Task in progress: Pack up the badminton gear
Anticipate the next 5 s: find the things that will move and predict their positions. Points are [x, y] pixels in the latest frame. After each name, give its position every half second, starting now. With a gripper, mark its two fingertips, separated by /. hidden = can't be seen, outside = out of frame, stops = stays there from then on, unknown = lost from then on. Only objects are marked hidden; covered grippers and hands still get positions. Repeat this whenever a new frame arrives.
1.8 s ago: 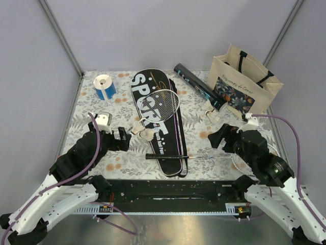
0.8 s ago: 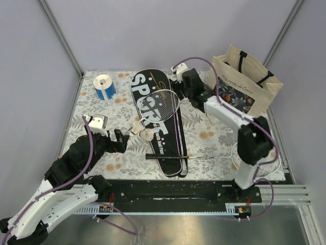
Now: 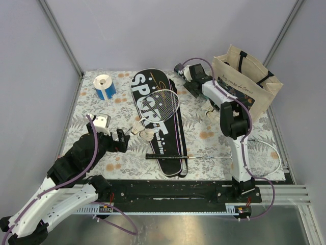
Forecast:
black shuttlecock tube: [200, 87] [200, 87] [199, 86] [192, 93] [185, 113] [184, 136] [185, 142] [188, 136] [178, 122] [173, 118] [171, 125]
clear tube lid: hidden hidden hidden hidden [221, 138] [222, 158] [222, 159] [227, 145] [216, 106] [210, 89] [206, 94]
robot's left gripper: [110, 131]/[129, 135] [111, 131]/[129, 135] [110, 131]/[129, 135] [110, 127]/[128, 134] [124, 116]/[135, 136] [148, 115]/[149, 137] [160, 123]/[156, 140] [156, 124]/[156, 137] [144, 123]/[152, 135] [147, 133]/[155, 145] [154, 132]/[164, 146]
robot's right gripper: [198, 93]/[207, 84] [197, 93]/[205, 83] [198, 93]/[205, 84] [191, 88]/[199, 77] [185, 125]/[192, 113] [181, 145]/[187, 132] [179, 149]/[183, 137] [180, 142]/[189, 126] [214, 116]/[226, 111] [187, 108]/[198, 107] [177, 106]/[183, 104]

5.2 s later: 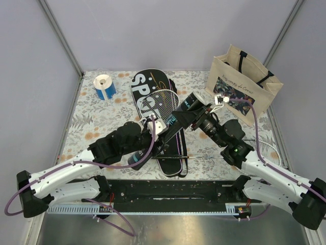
black shuttlecock tube: [166, 130] [156, 133] [152, 147] [152, 150] [154, 149] [155, 147] [151, 141] [126, 123] [114, 124] stops
clear tube lid: [199, 97] [191, 104] [189, 128] [189, 132] [191, 133] [200, 129] [214, 118] hidden [196, 144] [196, 144] hidden
robot's left gripper: [161, 133]/[168, 144] [151, 133]/[158, 146] [146, 143]/[150, 157] [147, 147]/[151, 161] [148, 146]/[152, 161] [150, 144]/[154, 158] [144, 140]/[150, 154] [119, 125]/[132, 132] [110, 128]/[124, 134] stops
robot's right gripper: [173, 111]/[179, 109] [185, 124]/[195, 116] [195, 137]/[200, 130] [189, 138]/[189, 138] [189, 139]/[189, 139] [197, 137]/[197, 137] [210, 123]/[210, 123] [198, 136]/[198, 136] [192, 141]/[195, 140] [169, 134]/[172, 134] [144, 134]/[149, 132]

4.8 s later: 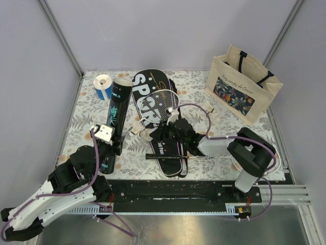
black shuttlecock tube: [115, 126] [116, 126] [118, 127] [127, 133] [146, 150] [150, 151] [150, 153] [149, 153] [150, 153] [148, 147] [137, 138]
white shuttlecock: [147, 134] [147, 134] [147, 134] [158, 118] [195, 117] [202, 134] [193, 141] hidden hidden hidden [162, 118]
robot's left gripper: [110, 129]/[124, 135] [110, 129]/[124, 135] [111, 129]/[124, 136] [122, 134]/[133, 143] [140, 147]/[145, 160] [140, 146]/[144, 159] [142, 147]/[145, 161] [143, 148]/[145, 162] [142, 148]/[145, 162] [142, 147]/[145, 161] [128, 132]/[137, 143]
robot's right gripper: [150, 134]/[153, 133] [142, 134]/[148, 133] [145, 134]/[145, 134] [159, 120]/[159, 120] [203, 119]/[203, 119] [209, 139]/[209, 139] [198, 146]/[198, 146] [189, 147]/[189, 147] [182, 146]/[182, 146] [182, 145]/[185, 139] [197, 127]/[204, 123]

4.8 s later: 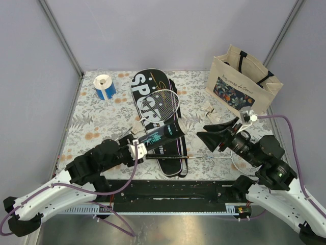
black shuttlecock tube: [146, 143] [118, 126] [110, 121] [113, 122] [116, 124] [119, 125] [130, 133] [143, 142] [145, 146] [146, 148] [147, 148]
white shuttlecock: [178, 128] [129, 97] [115, 87] [120, 89] [125, 91] [131, 94] [151, 107] [172, 123] hidden hidden hidden
white shuttlecock: [137, 128] [137, 128] [137, 128] [137, 128] [140, 123] [145, 116] [172, 111] [200, 110] [194, 123] [186, 132] hidden
robot's left gripper: [137, 140]/[143, 153] [108, 123]/[122, 130] [107, 124]/[121, 131] [109, 125]/[123, 132] [110, 125]/[124, 132] [114, 126]/[127, 134] [126, 130]/[136, 141] [137, 139]/[143, 152] [140, 142]/[145, 155] [142, 144]/[146, 158] [142, 145]/[146, 159]
robot's right gripper: [197, 131]/[203, 125] [173, 127]/[182, 125] [139, 120]/[146, 118] [136, 126]/[142, 124] [138, 127]/[138, 127] [143, 119]/[143, 119] [185, 105]/[185, 105] [207, 113]/[207, 113] [203, 126]/[203, 126] [193, 135]/[193, 135] [182, 138]/[182, 138]

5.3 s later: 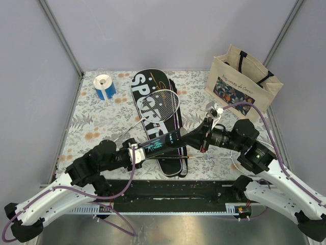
white shuttlecock: hidden hidden [213, 117] hidden hidden [213, 117] [213, 117] [213, 116] [212, 116] [209, 117] [204, 124]
robot's right gripper: [179, 138]/[179, 138] [184, 139]/[187, 134] [200, 116]/[210, 113] [207, 110]/[216, 112] [208, 113]/[216, 117] [210, 112]/[218, 116] [212, 115]/[220, 119] [214, 112]/[218, 114] [218, 112]/[218, 112] [222, 106]/[222, 106] [213, 126]/[213, 126]

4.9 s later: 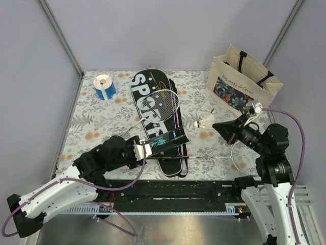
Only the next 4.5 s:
black shuttlecock tube: [150, 147] [153, 146] [156, 144] [156, 144] [155, 144] [151, 142] [146, 140] [142, 141] stops
white shuttlecock: [204, 124] [199, 129] [196, 130] hidden [187, 134] [182, 128] [175, 123] [170, 123] stops
robot's left gripper: [141, 145]/[145, 158] [143, 143]/[147, 156] [146, 141]/[150, 155] [147, 141]/[150, 155] [146, 141]/[149, 155] [142, 140]/[147, 154] [138, 139]/[144, 152] stops
robot's right gripper: [213, 124]/[213, 124] [208, 131]/[208, 131] [200, 133]/[200, 133] [190, 136]/[190, 136] [188, 138]/[189, 135] [194, 119]/[201, 116] [201, 101]/[212, 103] [201, 99]/[212, 101] [205, 105]/[213, 106] [215, 111]/[215, 111]

